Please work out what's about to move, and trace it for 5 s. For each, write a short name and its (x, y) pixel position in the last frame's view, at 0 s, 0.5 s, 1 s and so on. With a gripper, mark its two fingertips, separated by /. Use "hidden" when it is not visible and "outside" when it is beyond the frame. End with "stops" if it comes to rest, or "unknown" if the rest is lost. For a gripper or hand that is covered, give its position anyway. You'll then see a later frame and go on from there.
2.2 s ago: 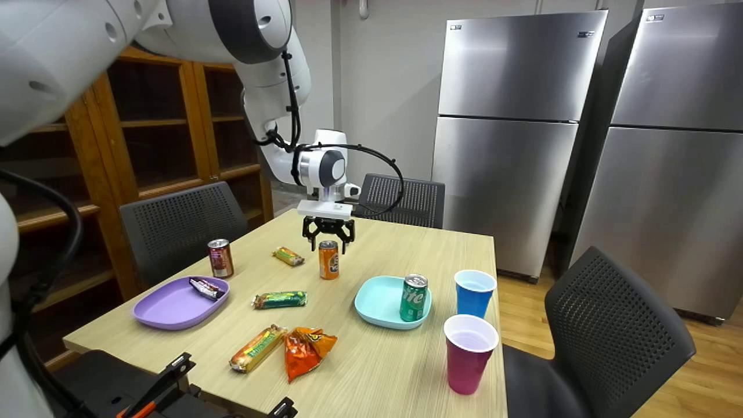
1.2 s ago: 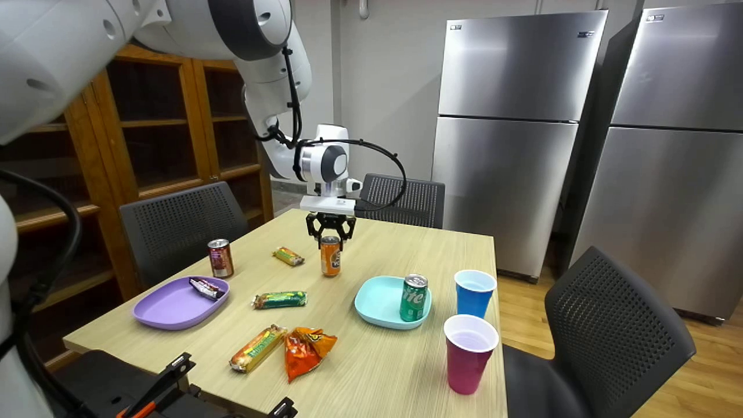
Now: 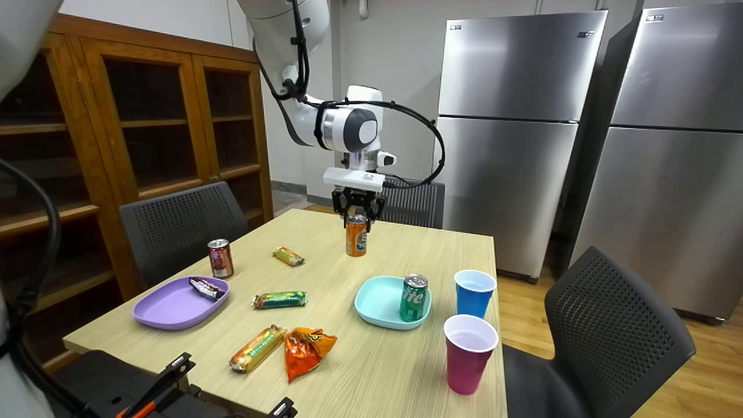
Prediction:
orange Fanta can: (356, 236) (373, 246) (389, 257) (392, 266) (394, 273) (396, 278) stops
gripper: (368, 231)/(348, 228) (387, 240)/(366, 235) (402, 252)/(381, 247) (405, 264)/(386, 257) (406, 269)/(387, 263) (410, 268)/(385, 259) (416, 249)/(388, 240) (410, 228)/(380, 221) (377, 230)/(345, 224) (343, 245)/(311, 239) (313, 256)/(284, 248)

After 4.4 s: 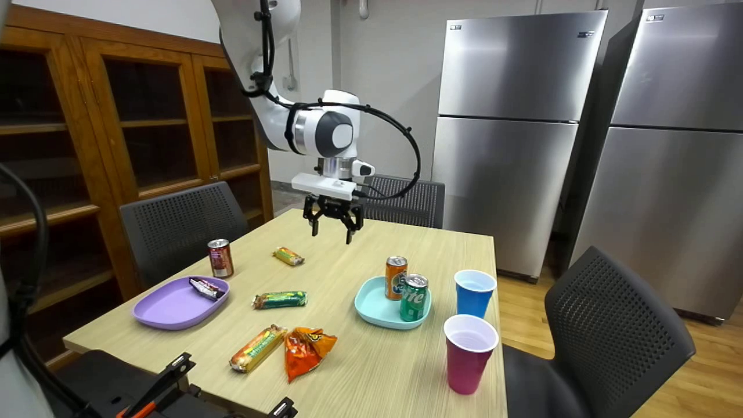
green granola bar: (280, 300) (280, 300) (280, 300) (280, 300) (280, 300) (280, 300) (280, 300) (281, 301) (270, 295) (254, 286) (236, 278)
gripper: (349, 243)/(317, 236) (319, 254)/(289, 247) (300, 266)/(276, 254) (298, 280)/(280, 265) (291, 294)/(277, 279) (290, 303)/(278, 286) (289, 306)/(277, 290) (284, 305)/(278, 297) (284, 303)/(279, 297) (271, 291)/(265, 286) (242, 279)/(233, 275)

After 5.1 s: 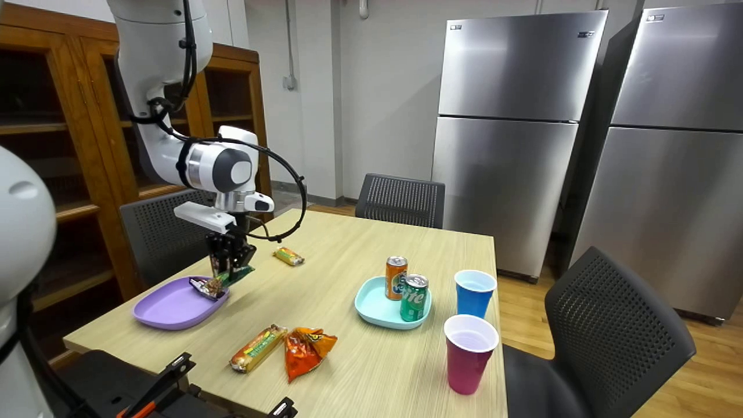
green granola bar: (229, 279) (211, 282) (198, 288) (195, 294) (192, 296) stops
gripper: (234, 279)/(224, 275) (215, 281)/(203, 280) (208, 287)/(194, 288) (204, 294)/(190, 296) (200, 296)/(186, 299) (201, 296)/(187, 299) (203, 297)/(189, 299) (214, 289)/(178, 295) (222, 277)/(184, 284) (243, 262)/(206, 267) (244, 261)/(208, 266)

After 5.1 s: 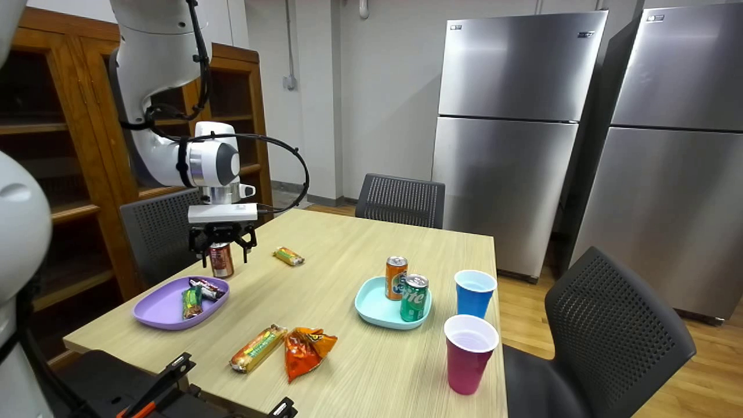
gripper: (244, 261)/(208, 266) (251, 255)/(215, 261) (274, 250)/(242, 257) (285, 249)/(256, 257) (293, 248)/(266, 256) (298, 249)/(271, 257) (300, 251)/(274, 258) (299, 252)/(276, 259) (294, 255)/(283, 259) (294, 254)/(283, 258) (298, 247)/(287, 250)

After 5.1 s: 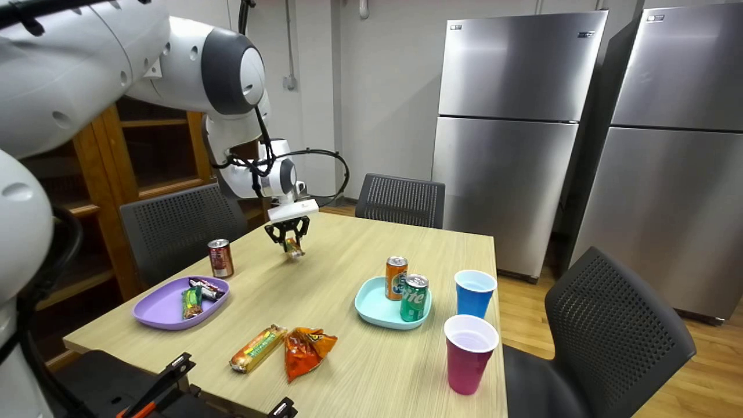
yellow granola bar: (293, 247) (295, 249) (292, 253) (288, 257) (269, 257) (245, 263) (212, 269) (181, 276) (171, 286) (168, 294) (167, 298)
gripper: (298, 247)/(287, 250) (300, 248)/(288, 252) (301, 252)/(289, 256) (294, 256)/(281, 260) (275, 256)/(261, 261) (252, 263)/(237, 268) (221, 269)/(205, 274) (191, 275)/(173, 280) (183, 285)/(164, 288) (179, 295)/(160, 298) (178, 297)/(159, 300)

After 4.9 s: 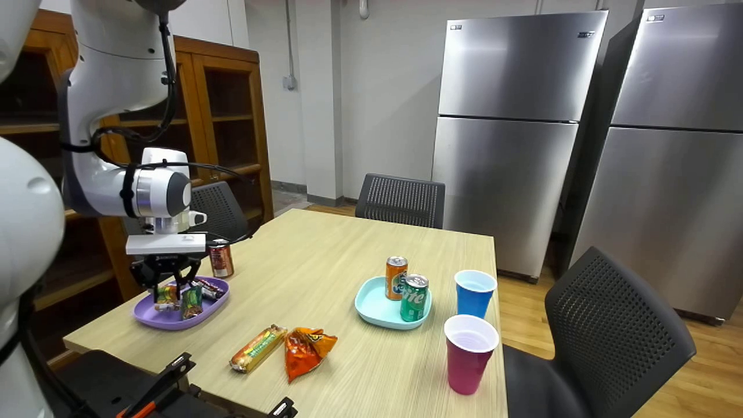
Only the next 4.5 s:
gripper: (178, 297)/(159, 300) (184, 295)/(158, 298) (195, 280)/(155, 285) (211, 261)/(173, 266) (224, 252)/(188, 256) (229, 247)/(195, 252) (235, 248)/(202, 255) stops

